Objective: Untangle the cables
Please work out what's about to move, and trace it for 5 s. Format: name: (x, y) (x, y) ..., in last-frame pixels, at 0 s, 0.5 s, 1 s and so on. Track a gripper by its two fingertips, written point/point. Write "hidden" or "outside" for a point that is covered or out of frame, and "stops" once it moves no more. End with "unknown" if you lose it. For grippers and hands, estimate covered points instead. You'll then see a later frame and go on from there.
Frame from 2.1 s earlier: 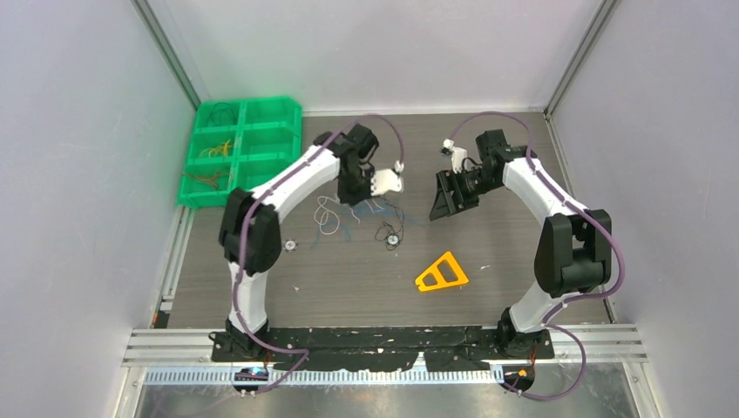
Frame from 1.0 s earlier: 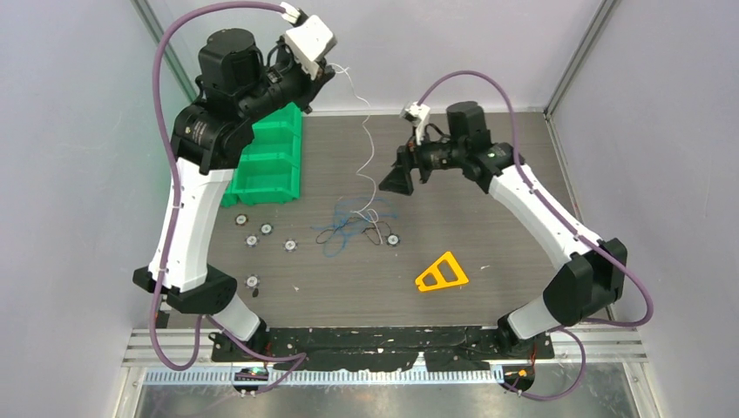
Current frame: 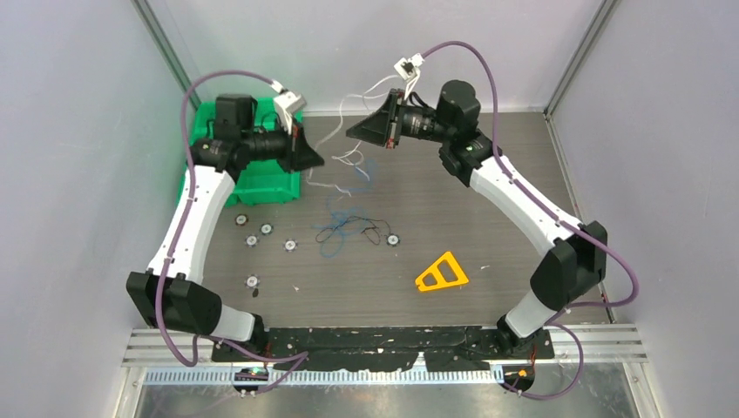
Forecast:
white cable: (346, 139) (358, 143) (374, 164) (371, 154) (393, 179) (419, 189) (413, 191) (410, 191) (407, 189) (401, 177) (385, 144)
robot's left gripper: (325, 159)/(325, 160) (348, 172)/(349, 175) (341, 170)/(343, 181) (340, 169)/(350, 197) (340, 174)/(351, 198) (362, 178)/(372, 197) (350, 182)/(361, 200) (340, 183)/(353, 201) (335, 178)/(351, 196) (332, 167)/(351, 188) (358, 154)/(375, 181)
robot's right gripper: (347, 133)/(347, 133) (345, 140)/(345, 140) (352, 146)/(352, 146) (351, 150)/(351, 149) (400, 164)/(400, 164) (419, 192)/(419, 192) (431, 194)/(433, 190) (424, 200)/(440, 191) (411, 196)/(424, 192) (409, 182)/(409, 182) (396, 147)/(396, 147)

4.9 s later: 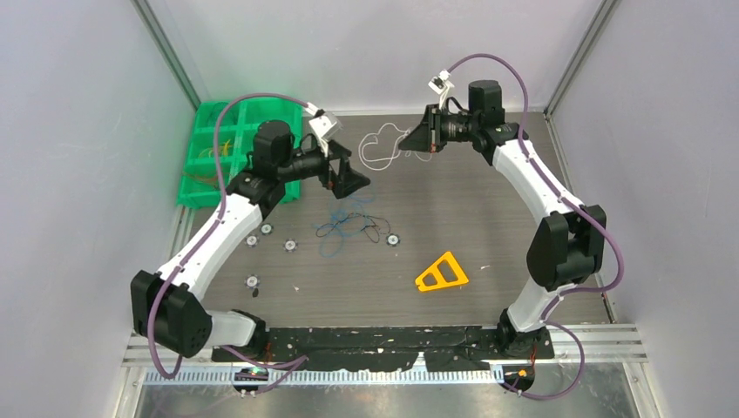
white cable: (388, 146) (357, 128) (326, 110) (301, 97) (284, 93) (283, 103) (273, 108) (267, 107) (281, 112) (278, 111) (275, 115)
robot's left gripper: (353, 155)/(371, 180) (371, 161)/(382, 180) (343, 145)/(344, 145) (273, 74)/(275, 74) (261, 80)/(262, 80) (271, 91)/(272, 91) (253, 89)/(254, 90) (239, 85)/(240, 86) (281, 106)/(282, 107) (267, 104)/(270, 105) (262, 102)/(278, 106)
robot's right gripper: (399, 147)/(399, 147) (381, 159)/(381, 159) (383, 161)/(391, 159) (398, 165)/(411, 161) (409, 175)/(427, 165) (411, 178)/(429, 167) stops

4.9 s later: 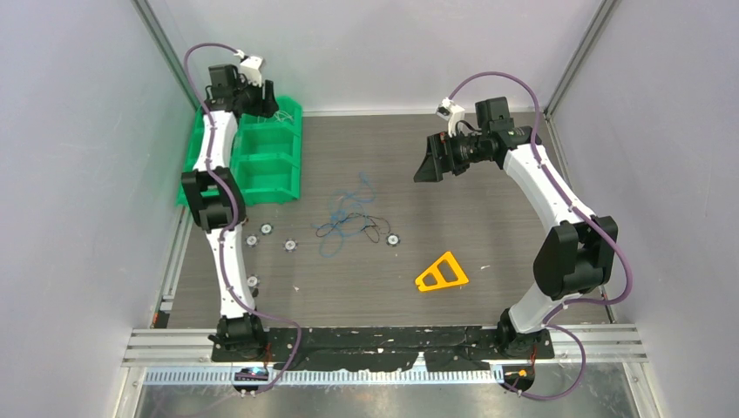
blue cable: (338, 232) (338, 232) (338, 232) (338, 232) (349, 190) (339, 141) (296, 155) (264, 174) (270, 180) stops
black cable: (358, 227) (358, 227) (358, 227) (358, 227) (362, 208) (369, 202) (377, 213) (379, 214) (381, 214) (383, 214) (386, 203)
robot's left gripper: (262, 102)/(278, 106) (302, 130)/(318, 150) (340, 202)/(352, 211) (347, 209)/(356, 214) (350, 179)/(351, 179) (315, 98)/(316, 99) (276, 109)/(277, 110) (252, 116)/(253, 116) (248, 142)/(249, 142) (266, 177)/(268, 177) (263, 138)/(287, 154)
robot's right gripper: (416, 178)/(434, 171) (420, 184)/(437, 173) (401, 212)/(417, 203) (381, 219)/(395, 213) (384, 222)/(387, 220) (393, 226)/(394, 226) (405, 231)/(406, 231) (407, 231)/(408, 230) (412, 228)/(412, 228) (413, 229)/(414, 229) (405, 208)/(405, 208)

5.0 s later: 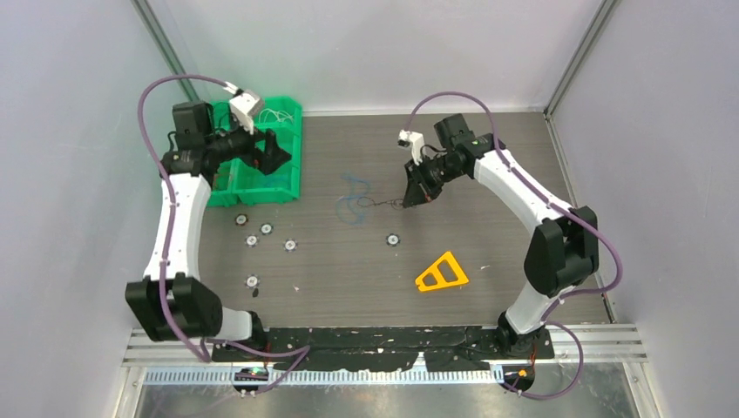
black cable: (387, 202) (381, 177) (375, 166) (349, 140) (289, 91) (258, 132) (260, 145) (268, 149) stops
robot's left gripper: (270, 137)/(293, 156) (373, 167)/(378, 191) (362, 175)/(362, 176) (368, 149)/(368, 149) (292, 99)/(293, 100) (256, 119)/(257, 120) (261, 137)/(261, 138) (266, 126)/(274, 139) (246, 113)/(267, 127) (257, 157)/(281, 163) (223, 136)/(241, 131)
robot's right gripper: (404, 205)/(404, 205) (395, 182)/(395, 181) (406, 164)/(406, 163) (371, 172)/(371, 171) (376, 163)/(385, 153) (398, 169)/(412, 160) (405, 175)/(419, 166) (406, 176)/(420, 167) (405, 195)/(420, 187) (359, 198)/(379, 184) (360, 205)/(380, 191)

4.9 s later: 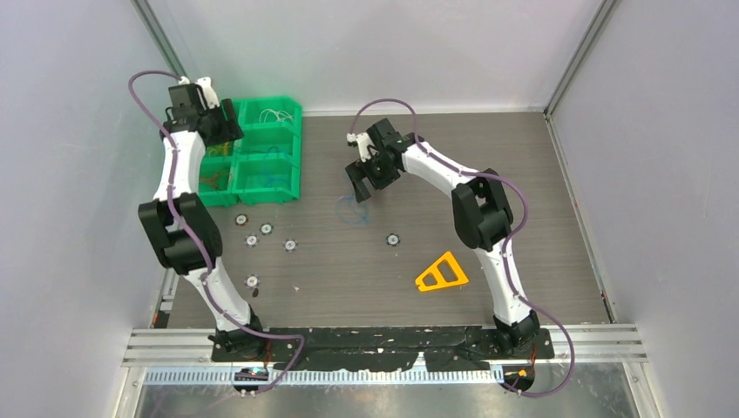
blue cable: (354, 200) (354, 200) (354, 200) (354, 200) (354, 200) (354, 200) (354, 200) (354, 200) (354, 200) (368, 207) (351, 173)
robot's left gripper: (223, 138)/(244, 133) (219, 143)/(233, 138) (225, 150)/(236, 145) (235, 140)/(236, 140) (250, 126)/(251, 126) (251, 142)/(264, 142) (245, 78)/(278, 95) (343, 162)/(355, 182) (334, 201)/(351, 209) (359, 205)/(368, 208) (355, 173)/(355, 174)
robot's right gripper: (358, 201)/(378, 188) (364, 207)/(384, 193) (367, 205)/(387, 192) (367, 205)/(387, 192) (370, 203)/(390, 191) (374, 201)/(394, 190) (375, 200)/(395, 191) (402, 190)/(422, 184) (406, 191)/(427, 186) stops

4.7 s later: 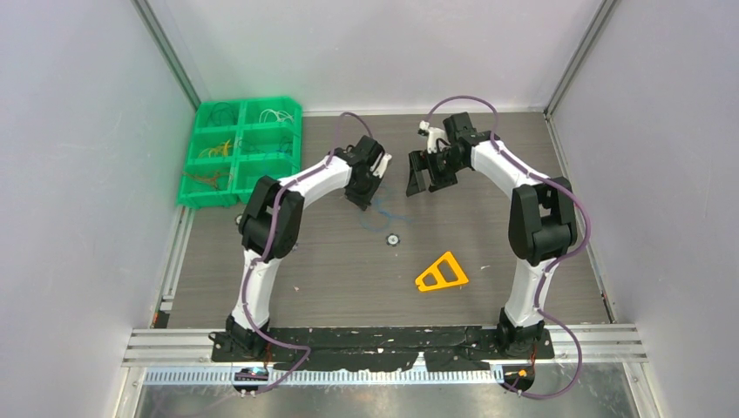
blue cable: (381, 214) (321, 133) (275, 114) (260, 164) (254, 144) (247, 121) (255, 154) (265, 172) (272, 176) stops
robot's left gripper: (364, 207)/(364, 207) (320, 101)/(321, 102) (251, 102)/(252, 102) (225, 145)/(226, 145) (217, 122)/(218, 123) (220, 109)/(221, 110) (229, 145)/(230, 145) (232, 154)/(232, 155) (258, 164)/(259, 164) (250, 172)/(253, 176) (254, 132)/(268, 148)

